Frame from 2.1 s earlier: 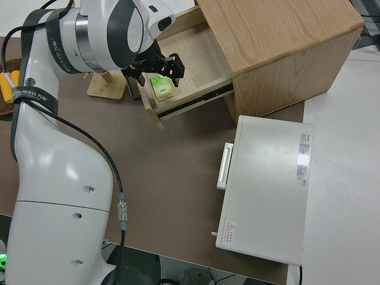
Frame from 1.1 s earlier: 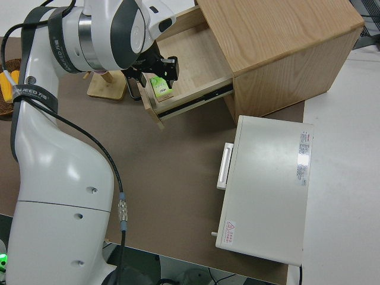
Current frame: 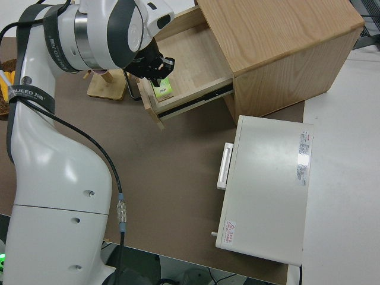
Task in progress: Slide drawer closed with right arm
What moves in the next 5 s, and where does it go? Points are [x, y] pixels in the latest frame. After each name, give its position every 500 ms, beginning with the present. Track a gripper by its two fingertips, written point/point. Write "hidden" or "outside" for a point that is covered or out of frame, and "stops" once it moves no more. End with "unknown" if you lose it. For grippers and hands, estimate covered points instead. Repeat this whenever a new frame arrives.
black robot gripper: [157, 87]/[159, 87] [142, 83]/[144, 83] [127, 80]/[129, 80] [96, 87]/[98, 86] [77, 95]/[80, 93] [80, 100]/[83, 98] [94, 100]/[97, 98] [107, 100]/[110, 98] [116, 98]/[119, 96] [122, 94]/[125, 92] [129, 90]/[132, 88]

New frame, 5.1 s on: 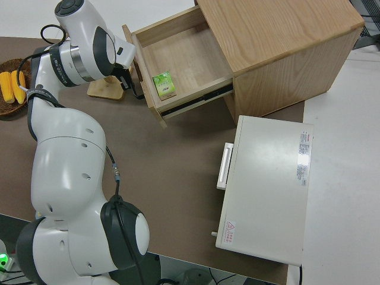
wooden drawer with black handle: [179, 65] [189, 62] [198, 58] [206, 55] [209, 51] [213, 48] stops
green packet: [164, 85] [181, 79] [198, 72] [209, 67] hidden hidden hidden hidden hidden hidden hidden
black robot gripper: [129, 90]/[132, 88] [147, 85]/[150, 83] [164, 81]/[167, 79] [179, 77]/[182, 75] [190, 76]/[193, 74] [200, 74]/[203, 72] [196, 74]/[199, 72] [179, 76]/[182, 74] [162, 78]/[164, 76] [160, 82]/[162, 81] [159, 87]/[162, 86]

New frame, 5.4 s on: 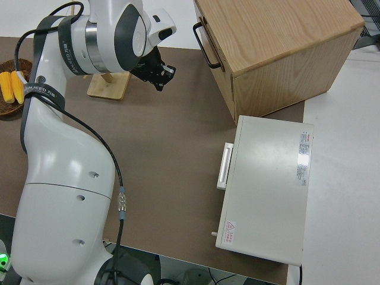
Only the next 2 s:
black robot gripper: [159, 91]/[161, 91] [154, 88]/[170, 89] [149, 85]/[178, 88] [144, 84]/[176, 86] [140, 84]/[173, 85]

